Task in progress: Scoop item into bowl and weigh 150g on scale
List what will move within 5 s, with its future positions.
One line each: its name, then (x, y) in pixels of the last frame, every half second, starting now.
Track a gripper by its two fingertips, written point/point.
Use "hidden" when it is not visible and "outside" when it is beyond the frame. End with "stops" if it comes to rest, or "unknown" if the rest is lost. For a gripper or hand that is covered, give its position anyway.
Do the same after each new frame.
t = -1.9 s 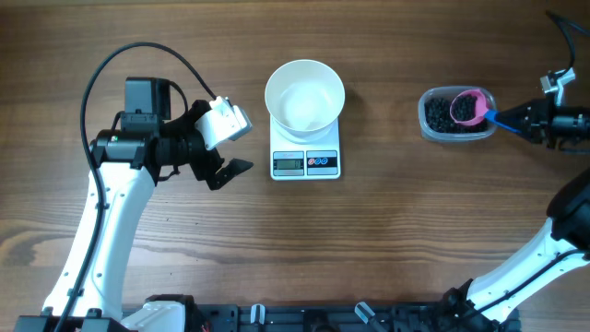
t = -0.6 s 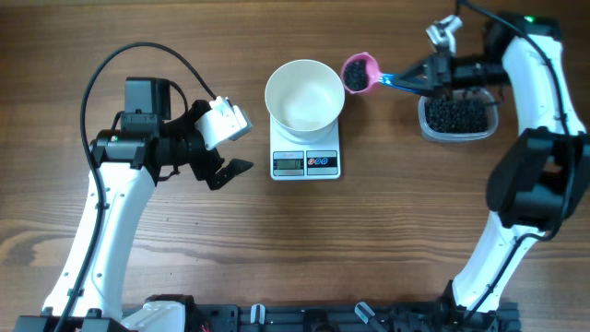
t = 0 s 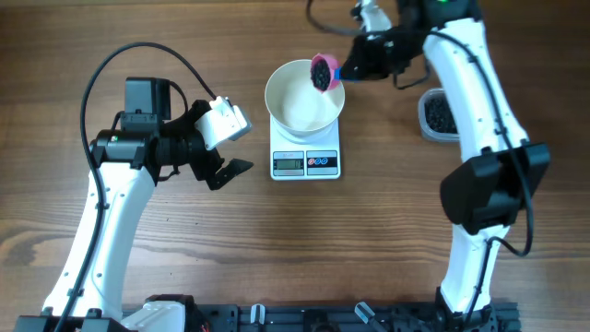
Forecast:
pink scoop with blue handle: (330, 73) (330, 68) (330, 62) (330, 57) (388, 81) (446, 104) (481, 118) hidden hidden (464, 118) (465, 118)
robot's right gripper: (341, 76)/(343, 76) (323, 83)/(326, 81) (324, 81)/(327, 79) (347, 64)/(350, 63) (510, 60)/(513, 60) (482, 100)/(485, 100) (477, 120)/(480, 120) (454, 135)/(457, 134) (458, 128)/(461, 129) (462, 127)/(465, 128) (452, 134)/(454, 134)

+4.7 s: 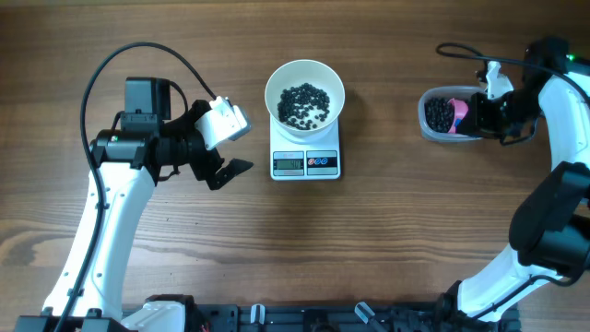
pink scoop with blue handle: (461, 117) (467, 118) (478, 117) (473, 110) (412, 88) (332, 75) (320, 72) (316, 68) (357, 61) (422, 90) (467, 118)
robot's right gripper: (458, 130)/(461, 131) (453, 135)/(455, 136) (495, 129)/(497, 131) (486, 126)/(486, 128) (426, 102)/(427, 103) (349, 90)/(351, 90) (331, 97)/(334, 95) (332, 87)/(334, 85) (355, 79)/(357, 78) (479, 91)/(482, 91) (480, 131)/(482, 132)

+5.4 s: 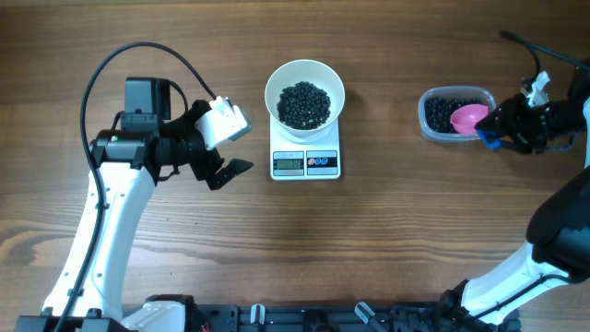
pink scoop with blue handle: (473, 123) (470, 125) (470, 125) (470, 125) (470, 125) (470, 125) (470, 125) (469, 123) (472, 116) (495, 89) (494, 84)
robot's right gripper: (477, 127)/(490, 139) (511, 117)/(533, 144) (465, 169)/(473, 196) (468, 150)/(468, 176) (468, 144)/(469, 168) (473, 144)/(475, 161) (475, 142)/(477, 156) (473, 142)/(473, 146) (480, 129)/(480, 132) (511, 98)/(511, 102) (518, 78)/(521, 82)

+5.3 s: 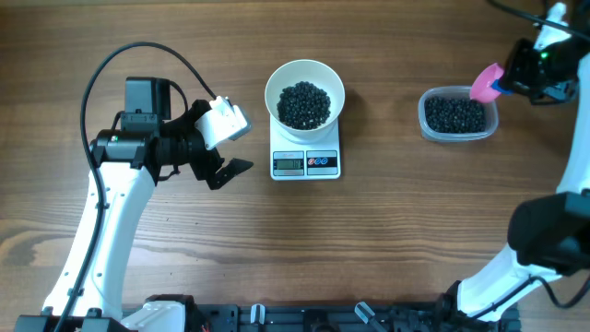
pink scoop with blue handle: (490, 84) (472, 97) (463, 105) (455, 112) (453, 114) (455, 111) (460, 103) (400, 75) (339, 69) (317, 65) hidden
robot's right gripper: (502, 83)/(507, 85) (485, 93)/(490, 93) (466, 105)/(470, 105) (458, 111)/(462, 110) (464, 117)/(468, 118) (471, 121)/(473, 122) (478, 116)/(480, 117) (435, 90)/(436, 90) (344, 92)/(346, 91) (329, 84)/(333, 81) (328, 83)/(331, 80)

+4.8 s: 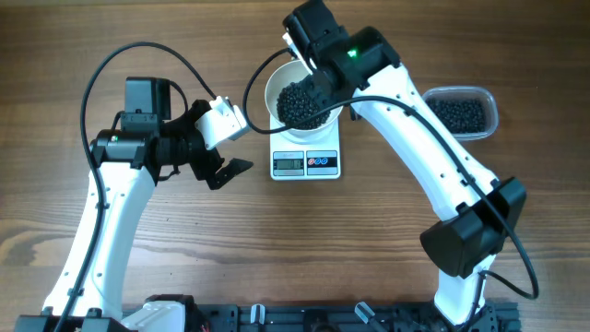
pink scoop with blue handle: hidden (367, 35) (419, 80) (472, 125) (450, 120) (448, 118) (464, 113) (413, 89) (345, 85) (321, 79) (325, 69)
robot's right gripper: (332, 80)/(336, 77) (391, 55)/(396, 53) (500, 91)/(505, 91) (479, 130)/(484, 129) (449, 134)/(453, 134) (444, 135)/(448, 135) (484, 130)/(487, 132) (438, 107)/(440, 108) (345, 98)/(348, 97) (334, 96)/(338, 92) (334, 91)/(338, 88)

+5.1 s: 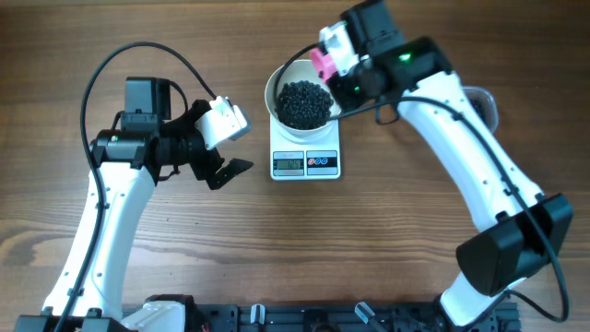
pink scoop with blue handle: (325, 66) (323, 70) (365, 75) (445, 80) hidden (445, 111) (452, 118) (452, 111) (411, 96) (339, 86) (321, 89)
robot's right gripper: (340, 87)/(344, 85) (333, 88)/(337, 86) (336, 95)/(340, 92) (447, 98)/(452, 98) (458, 131)/(463, 131) (435, 133)/(440, 133) (453, 134)/(457, 135) (474, 132)/(477, 134) (425, 106)/(428, 106) (344, 107)/(347, 107) (329, 107)/(333, 105)

